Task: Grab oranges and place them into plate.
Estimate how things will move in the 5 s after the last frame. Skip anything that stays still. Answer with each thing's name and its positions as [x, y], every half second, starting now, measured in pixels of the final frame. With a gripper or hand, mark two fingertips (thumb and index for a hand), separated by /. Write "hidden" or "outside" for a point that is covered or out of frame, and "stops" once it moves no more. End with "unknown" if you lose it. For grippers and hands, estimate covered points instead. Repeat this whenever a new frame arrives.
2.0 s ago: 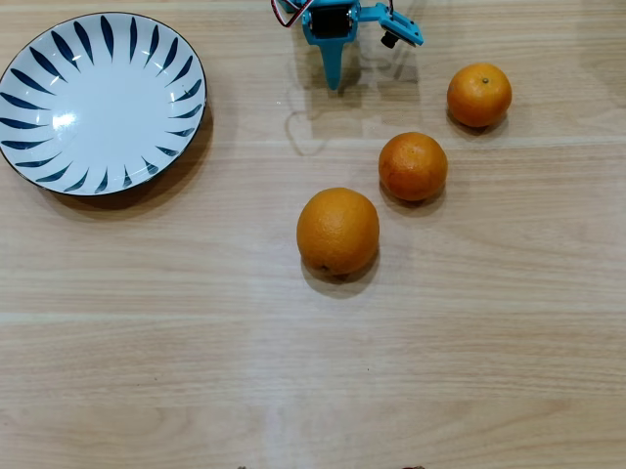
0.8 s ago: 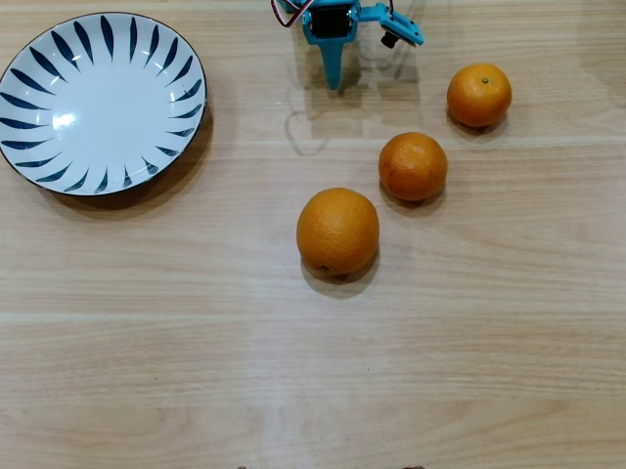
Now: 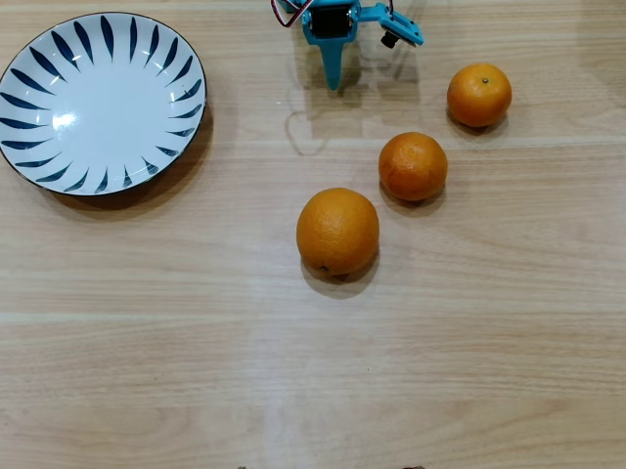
gripper: [333, 86]/[333, 86] [333, 86]/[333, 86] [331, 86]/[331, 86] [340, 70]/[340, 70] [384, 155]/[384, 156] [402, 208]/[391, 217] [445, 84]/[442, 85] [462, 62]/[457, 64] [472, 143]/[418, 150] [449, 142]/[397, 133] [438, 167]/[383, 154]

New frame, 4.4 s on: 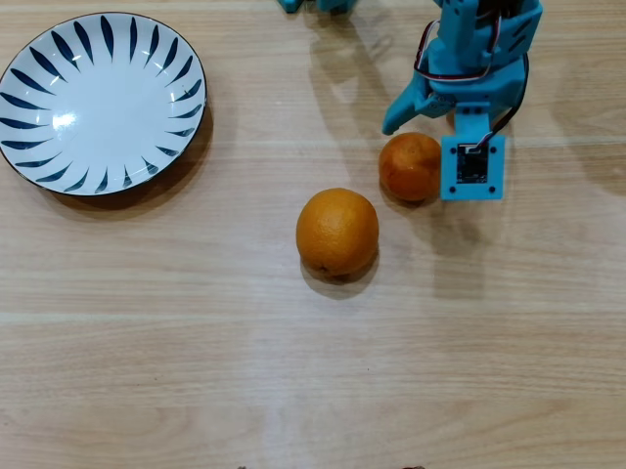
small orange: [413, 167] [411, 169] [409, 170] [407, 172] [395, 166] [387, 159] [340, 119] [225, 84] [141, 91] [121, 85] [102, 80]
gripper: [457, 138]/[404, 131] [438, 165]/[387, 155] [441, 166]/[388, 149] [453, 187]/[400, 171] [433, 182]/[381, 165] [428, 177]/[391, 164] [405, 122]/[365, 106] [234, 104]/[189, 94] [181, 119]/[145, 104] [180, 119]/[123, 97] [257, 94]/[247, 93]

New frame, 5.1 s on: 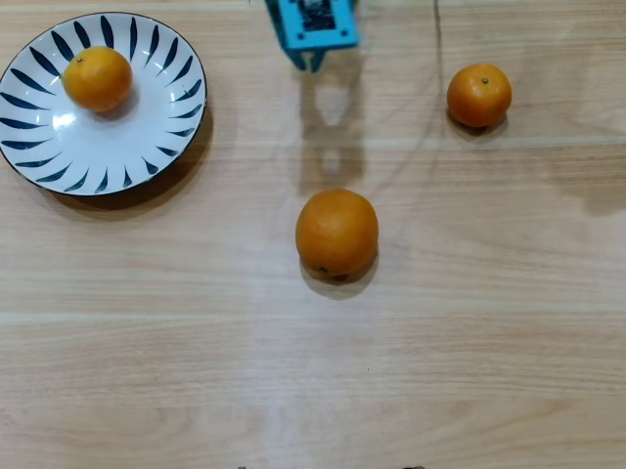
small orange: [479, 95] [479, 95] [479, 95] [479, 95] [479, 95] [479, 95] [479, 95] [479, 95] [479, 95] [481, 97] [445, 83]
gripper: [297, 77]/[294, 77] outside outside [510, 26]/[509, 26] [504, 42]/[473, 44] [528, 53]/[472, 50] [535, 82]/[472, 75] [510, 107]/[451, 102] [500, 112]/[441, 108] [499, 114]/[460, 111] [466, 94]/[422, 97]

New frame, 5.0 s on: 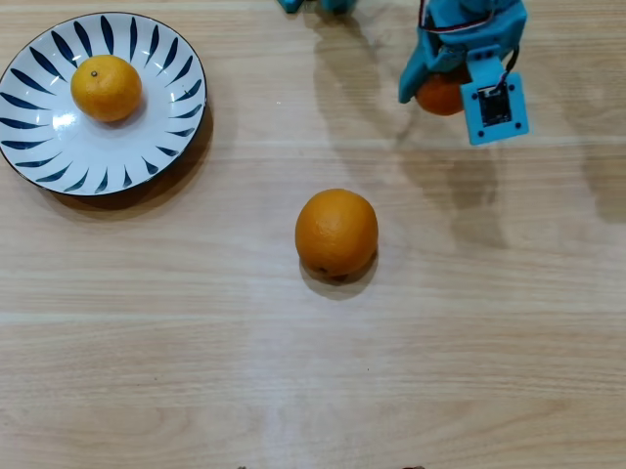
small orange: [445, 83] [353, 90] [260, 97] [168, 105] [145, 124] stops
gripper: [466, 94]/[422, 97] [306, 97]/[257, 108] [180, 104]/[131, 105] [195, 123]/[148, 124] [202, 120]/[147, 118] [307, 79]/[306, 79] [364, 156]/[364, 156] [363, 181]/[331, 181] [385, 195]/[313, 191] [376, 222]/[310, 217] [371, 242]/[305, 237]

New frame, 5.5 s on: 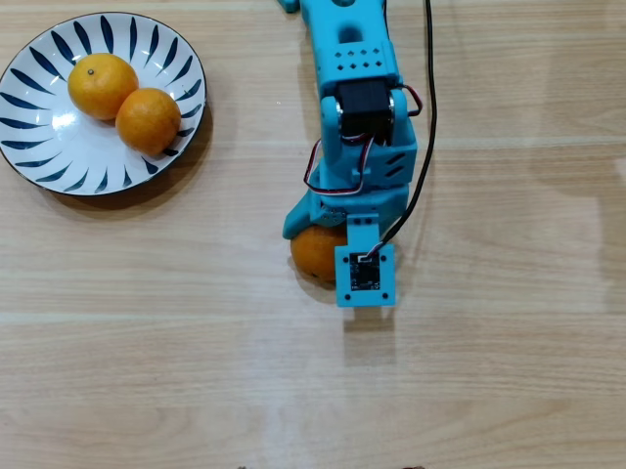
large orange: [331, 239] [272, 203] [149, 159] [54, 136] [55, 131] [65, 143] stops
operator's hand: outside outside outside [581, 38]/[557, 52] [564, 34]/[534, 42] [576, 9]/[540, 11] outside outside outside outside outside
gripper: [365, 244]/[315, 239] [307, 202]/[250, 208] [138, 106]/[74, 96] [87, 151]/[27, 138] [86, 147]/[28, 133] [109, 130]/[38, 104] [88, 117]/[49, 104] [257, 84]/[257, 84] [324, 104]/[324, 104] stops

